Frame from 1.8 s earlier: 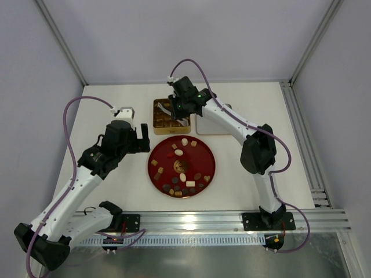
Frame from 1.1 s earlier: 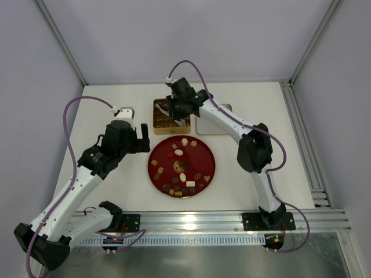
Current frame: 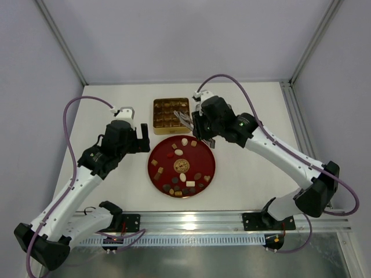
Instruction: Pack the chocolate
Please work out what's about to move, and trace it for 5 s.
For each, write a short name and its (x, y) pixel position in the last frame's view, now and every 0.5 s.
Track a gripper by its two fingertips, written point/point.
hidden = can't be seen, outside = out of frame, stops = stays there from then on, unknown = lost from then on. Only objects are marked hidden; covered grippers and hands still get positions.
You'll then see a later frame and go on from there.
metal tongs: (194, 129) (198, 158) (194, 164) (189, 163) (187, 162) (186, 162) (184, 162) (184, 163) (186, 158) (187, 148) (184, 125)
red chocolate piece: (170, 155) (170, 155) (170, 155) (170, 155) (170, 155) (170, 155) (170, 155) (170, 154) (172, 149) (172, 138) (170, 114)
robot's right gripper: (194, 133)/(200, 131) (199, 167)/(205, 164) (192, 168)/(198, 165) (188, 168)/(194, 164) (185, 166)/(191, 162) (184, 165)/(190, 162) (182, 165)/(188, 161) (183, 164)/(187, 161) (185, 161)/(189, 158) (187, 156)/(191, 153) (186, 123)/(190, 121)

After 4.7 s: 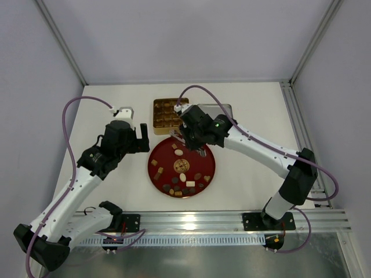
metal tongs: (188, 144) (182, 112) (178, 116) (177, 116) (176, 115) (194, 111) (240, 110) (261, 124) (258, 132) stops
red chocolate piece: (172, 133) (169, 100) (167, 107) stops
robot's right gripper: (188, 146)/(192, 143) (182, 116)/(186, 114) (176, 118)/(180, 116) (175, 119)/(180, 117) (174, 117)/(180, 115) (182, 114)/(188, 112) (243, 114)/(249, 116) (257, 126)/(264, 129) (252, 135)/(264, 140) (249, 137)/(265, 143) (253, 131)/(268, 138)

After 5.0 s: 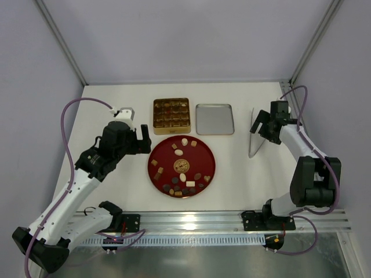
bear-print tin lid with silver underside: (214, 119) (214, 119) (214, 119) (214, 119) (214, 116) (219, 114) (224, 110) (220, 109) (214, 110) (206, 111) (192, 112)
robot's left gripper: (129, 140)/(151, 140) (134, 138)/(155, 138) (162, 124)/(180, 124) (182, 116)/(198, 115) (187, 115)/(202, 113) (189, 113)/(204, 111) (190, 112)/(204, 109) (194, 108)/(207, 105) (201, 108)/(209, 103) (202, 108)/(202, 108) (188, 110)/(188, 109)
robot's right gripper: (253, 132)/(269, 140) (232, 108)/(240, 110) (231, 120)/(237, 121) (231, 119)/(233, 119) (234, 119)/(234, 119) (238, 114)/(238, 114) (244, 112)/(244, 112) (241, 111)/(241, 111) (235, 111)/(235, 111) (228, 113)/(230, 114) (196, 124)/(210, 113)

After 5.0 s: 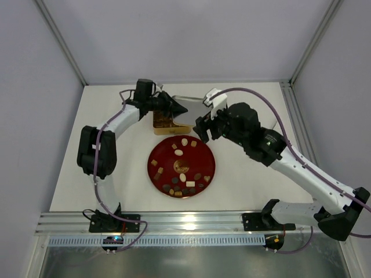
bear-print tin lid with silver underside: (192, 112) (193, 118) (188, 113) (185, 111) (183, 110) (182, 108) (183, 103) (183, 103) (181, 109) (181, 116) (184, 127)
robot's left gripper: (187, 111)/(188, 111) (185, 117)/(185, 116) (181, 115)/(181, 115) (177, 115)/(178, 115) (176, 114)/(176, 113) (176, 115)/(177, 113) (180, 115)/(180, 114) (179, 117)/(179, 116) (177, 122)/(177, 121) (175, 133)/(175, 132) (177, 140)/(177, 140)
robot's right gripper: (195, 126)/(209, 114) (186, 144)/(194, 129) (187, 134)/(191, 124) (185, 130)/(187, 123) (187, 124)/(188, 121) (186, 123)/(186, 123) (185, 124)/(185, 123) (194, 128)/(204, 112) (203, 126)/(218, 111) (194, 143)/(205, 124) (198, 151)/(205, 134)

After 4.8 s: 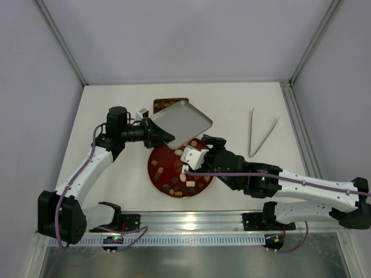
bear-print tin lid with silver underside: (181, 125) (191, 134) (196, 138) (200, 140) (202, 144) (202, 144) (203, 143) (197, 127) (186, 106) (176, 104) (171, 96)
robot's left gripper: (174, 138)/(174, 138) (182, 148)/(182, 147) (185, 154)/(185, 153) (187, 157)/(187, 156) (188, 157)/(188, 157) (187, 158)/(190, 150) (181, 147)/(186, 138) (166, 121)/(170, 109) (145, 102)/(152, 90) (129, 106)/(141, 96) (133, 111)/(145, 102)
robot's right gripper: (195, 153)/(203, 135) (199, 148)/(205, 132) (200, 152)/(203, 142) (201, 152)/(203, 144) (201, 151)/(202, 148) (200, 150)/(200, 149) (201, 150)/(202, 149) (207, 143)/(208, 142) (192, 114)/(193, 113) (180, 102)/(180, 102) (173, 94)/(174, 95)

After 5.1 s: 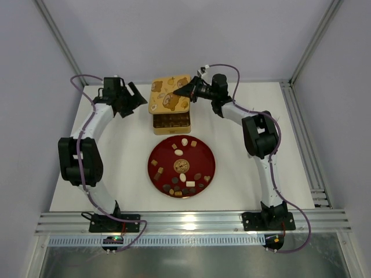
bear-print tin lid with silver underside: (170, 94) (171, 102) (170, 105) (169, 108) (167, 110) (165, 112) (167, 111) (170, 112) (171, 112) stops
robot's left gripper: (134, 110)/(146, 102) (136, 109)/(148, 101) (141, 112)/(152, 103) (143, 114)/(154, 106) (146, 119)/(157, 111) (147, 122)/(159, 114) (150, 118)/(162, 111) (152, 118)/(165, 112) (153, 117)/(166, 112) (154, 115)/(168, 110) (157, 113)/(170, 110)
robot's right gripper: (173, 93)/(173, 94) (173, 101)/(174, 101) (173, 104)/(173, 104) (172, 106)/(172, 107) (173, 107)/(174, 108) (178, 109)/(180, 111) (182, 103)/(184, 105) (187, 106)/(189, 109) (191, 103)/(195, 106) (191, 105)/(197, 109) (187, 109)/(194, 113)

